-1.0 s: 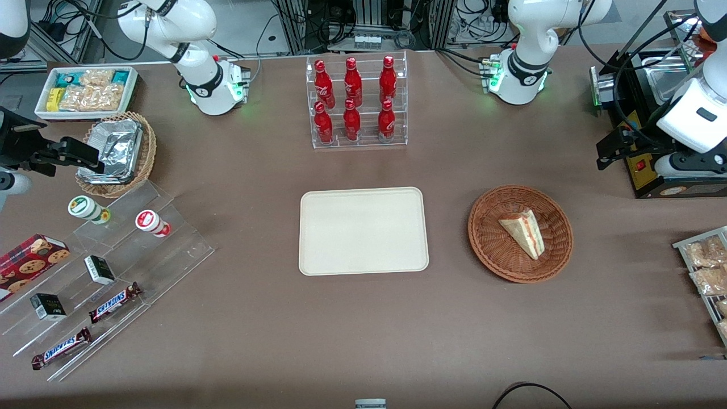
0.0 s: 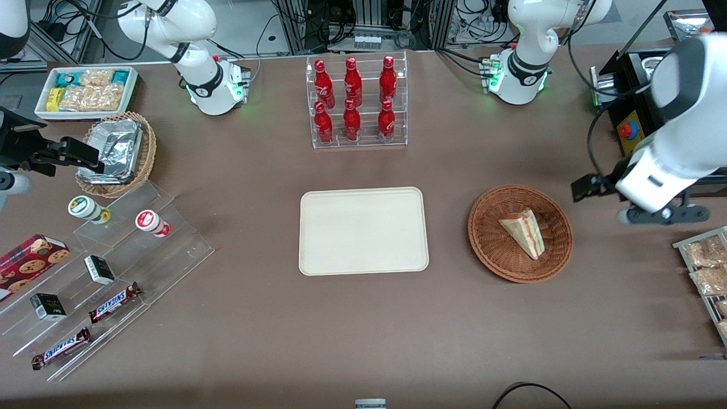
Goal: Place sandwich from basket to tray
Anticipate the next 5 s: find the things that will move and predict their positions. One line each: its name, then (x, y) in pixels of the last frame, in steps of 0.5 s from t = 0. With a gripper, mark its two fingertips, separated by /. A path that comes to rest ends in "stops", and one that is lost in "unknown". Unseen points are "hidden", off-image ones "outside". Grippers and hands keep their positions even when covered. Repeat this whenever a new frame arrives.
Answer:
triangular sandwich: (524, 233) (524, 233) (524, 233) (524, 233) (530, 235) (517, 238) (465, 241) (409, 243) (382, 241) (368, 238) (365, 234)
gripper: (576, 199)/(618, 197) (540, 226)/(571, 213) (524, 226)/(548, 208) (512, 229)/(535, 213) (518, 228)/(527, 222) (526, 223)/(530, 220) (459, 221)/(464, 220) (399, 225)/(404, 224) (376, 227)/(382, 226) (366, 224)/(371, 224) (356, 220)/(372, 220)

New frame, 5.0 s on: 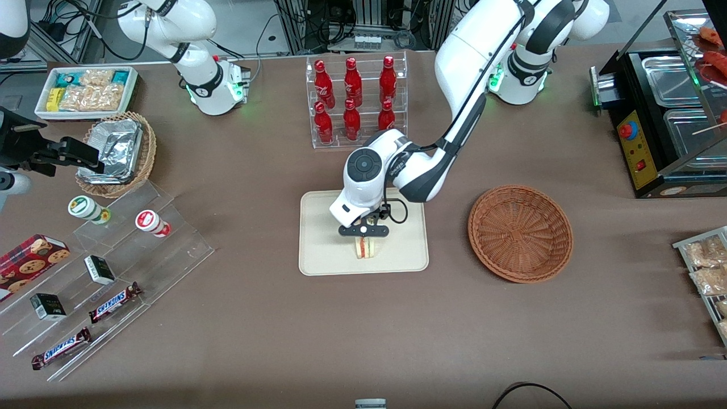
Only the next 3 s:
gripper: (355, 220)/(373, 221) (359, 220)/(393, 217) (440, 219)/(478, 207) (542, 200)/(583, 191) (595, 168)/(641, 167) (613, 154)/(663, 157) (633, 155)/(684, 157)

